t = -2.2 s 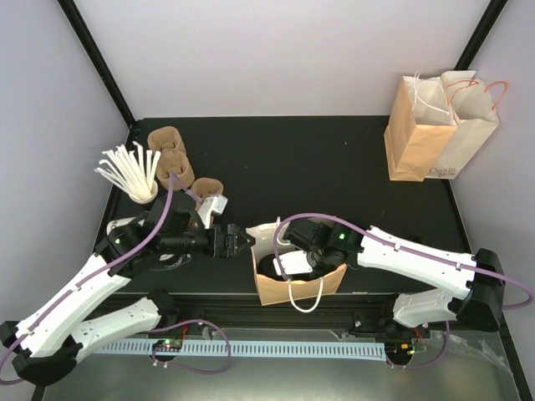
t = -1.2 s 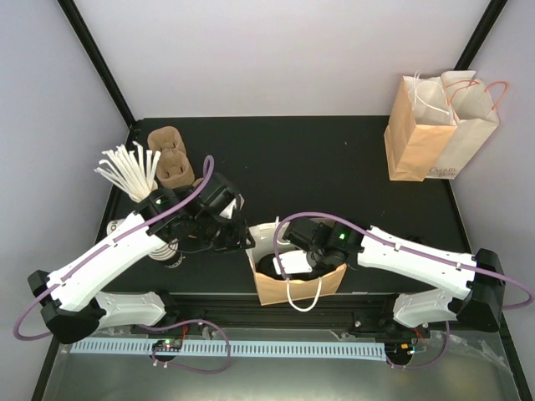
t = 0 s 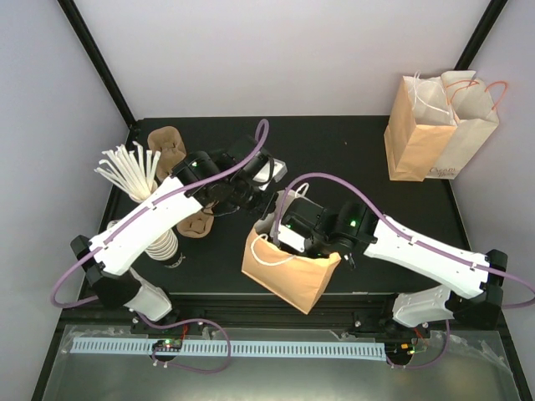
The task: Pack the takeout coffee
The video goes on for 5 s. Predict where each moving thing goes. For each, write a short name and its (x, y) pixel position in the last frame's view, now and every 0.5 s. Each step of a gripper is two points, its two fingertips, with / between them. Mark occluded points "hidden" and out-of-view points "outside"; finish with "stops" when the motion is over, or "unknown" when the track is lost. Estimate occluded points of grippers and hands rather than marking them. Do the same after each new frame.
brown paper bag with white handles: (293, 253) (294, 251) (294, 247) (294, 242) (300, 248) (306, 247) (311, 237) (314, 225) (318, 214) (320, 206) (320, 202)
coffee cup with black lid: (275, 244) hidden (278, 231) (277, 227) (280, 232) (285, 235) hidden hidden hidden hidden (294, 190)
left gripper: (267, 215)/(263, 218) (273, 214)/(269, 217) (275, 213)/(271, 216) (275, 211)/(271, 214) (284, 209)/(280, 212) (294, 204)/(290, 209) (296, 197)/(292, 202) (299, 187)/(294, 192) (301, 176)/(296, 182) (297, 174)/(292, 180) (288, 179)/(283, 186)
right gripper: (307, 247)/(298, 267) (311, 244)/(298, 262) (313, 245)/(297, 261) (312, 242)/(296, 258) (316, 246)/(300, 263) (317, 248)/(302, 266) (317, 242)/(302, 260) (319, 231)/(304, 249) (322, 219)/(307, 237) (323, 209)/(310, 228) (324, 201)/(314, 222)

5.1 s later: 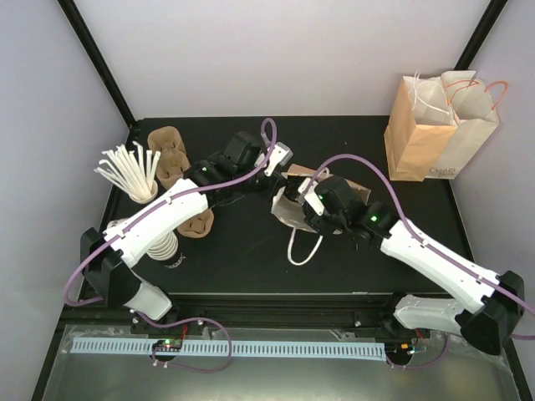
brown paper bag with white handles: (320, 200) (315, 196) (310, 192) (308, 197) (309, 199) (310, 200) (310, 200) (310, 200) (311, 200) (312, 200) (316, 194)
coffee cup with black lid: (294, 190) (292, 195) (290, 200) (290, 206) (289, 207) (289, 207) (289, 207) (289, 207) (289, 207) (292, 208) (297, 205)
coffee cup with black lid: hidden hidden hidden hidden hidden hidden hidden hidden (316, 195) (322, 197) (328, 199)
left gripper: (286, 180)/(281, 188) (287, 182)/(283, 188) (289, 184)/(285, 188) (291, 186)/(288, 190) (279, 175)/(278, 179) (259, 150)/(258, 154) (278, 151)/(275, 155) (293, 162)/(290, 166) (299, 171)/(296, 174) stops
right gripper: (324, 199)/(315, 220) (320, 193)/(317, 213) (316, 187)/(320, 207) (313, 185)/(319, 206) (311, 185)/(317, 206) (311, 186)/(317, 206) (312, 187)/(318, 207) (312, 187)/(318, 207) (312, 186)/(319, 207) (318, 187)/(324, 209) (324, 188)/(329, 211)

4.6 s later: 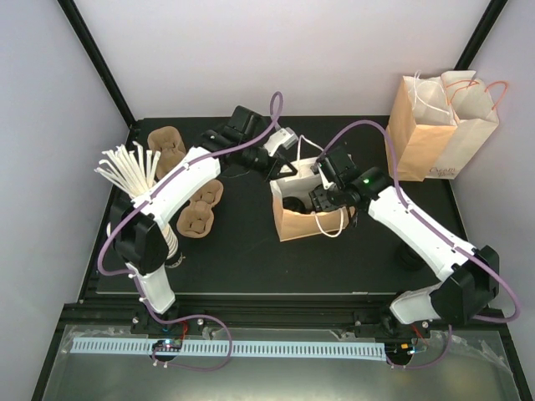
brown pulp cup carrier: hidden (315, 205) (315, 204) (314, 202) (313, 204) (316, 211) (317, 214) (315, 215) (314, 216) hidden hidden
left gripper: (298, 170)/(295, 175) (303, 169)/(300, 173) (303, 177)/(301, 181) (306, 181)/(303, 185) (308, 176)/(305, 179) (307, 174)/(305, 177) (309, 177)/(306, 180) (312, 179)/(310, 183) (308, 178)/(305, 181) (299, 185)/(296, 189) (309, 209)/(306, 214)

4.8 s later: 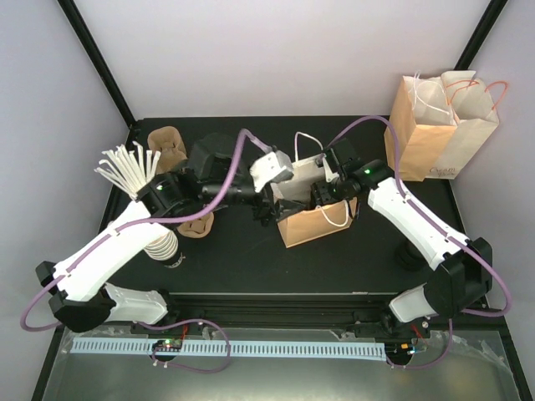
brown paper bag with white handles: (315, 201) (315, 204) (315, 206) (317, 210) (318, 212) stops
coffee cup with black lid: (298, 215) hidden hidden hidden hidden hidden (306, 229) stops
coffee cup with black lid: (324, 199) (323, 198) (322, 197) (324, 201) (325, 205) (326, 209) (327, 212) stops
left gripper: (306, 205)/(303, 209) (316, 219)/(311, 223) (325, 233)/(320, 238) (319, 250)/(313, 255) (323, 258)/(316, 261) (302, 206)/(292, 218) (282, 159)/(271, 176) (272, 146)/(268, 154) (288, 158)/(285, 163) (314, 178)/(310, 182) (316, 185)/(313, 189)
right gripper: (318, 188)/(327, 210) (317, 188)/(327, 209) (316, 187)/(327, 208) (318, 191)/(329, 212) (319, 195)/(330, 216) (320, 199)/(331, 220) (320, 202)/(331, 223) stops

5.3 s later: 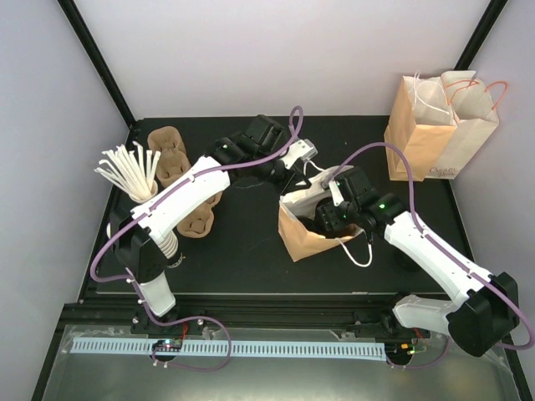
brown paper bag with white handles: (320, 215) (298, 223) (300, 228) (300, 222) (297, 229) (294, 235) (293, 239) (293, 239) (293, 235) (292, 227) (286, 219)
coffee cup with black lid: (306, 229) (282, 236) (282, 242) (282, 237) (276, 240) (269, 243) (266, 244) (266, 243) (269, 241) (273, 239) hidden
coffee cup with black lid: (329, 214) (310, 226) (312, 226) (311, 224) (307, 228) (303, 233) (300, 235) (300, 235) (301, 234) (303, 232) hidden
brown pulp cup carrier: (322, 227) (296, 233) (297, 236) (296, 232) (290, 235) (285, 237) (282, 238) (282, 239) (284, 238) (288, 237) hidden
left gripper: (311, 184)/(308, 187) (292, 190)/(289, 194) (284, 201)/(281, 205) (297, 192)/(293, 197) (294, 193)/(284, 197) (291, 193)/(274, 198) (287, 196)/(268, 203) (282, 200)/(267, 211) (280, 201)/(269, 211) (277, 194)/(270, 202) (268, 179)/(261, 189)
right gripper: (323, 205)/(334, 226) (304, 217)/(315, 238) (305, 216)/(317, 237) (303, 215)/(316, 236) (300, 218)/(311, 240) (297, 222)/(306, 245) (295, 224)/(304, 248) (295, 225)/(303, 248) (295, 224)/(303, 247) (293, 222)/(303, 243) (289, 215)/(298, 236)

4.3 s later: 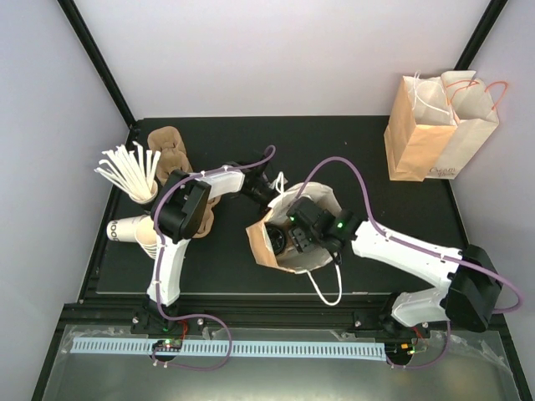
brown paper bag with white handles: (294, 230) (288, 222) (282, 214) (279, 211) (278, 211) (278, 211) (278, 211) (278, 211) (277, 211) (276, 211) (281, 211)
left gripper: (280, 199)/(273, 207) (271, 184)/(264, 193) (263, 170)/(256, 180) (257, 164)/(251, 173) stops
right gripper: (295, 224)/(304, 246) (290, 217)/(299, 238) (285, 211)/(295, 231) (282, 207)/(291, 227) (281, 206)/(290, 226) (281, 207)/(291, 227) (282, 208)/(291, 228) (281, 208)/(291, 228) (280, 207)/(290, 227) (279, 208)/(288, 228) (283, 210)/(291, 231)

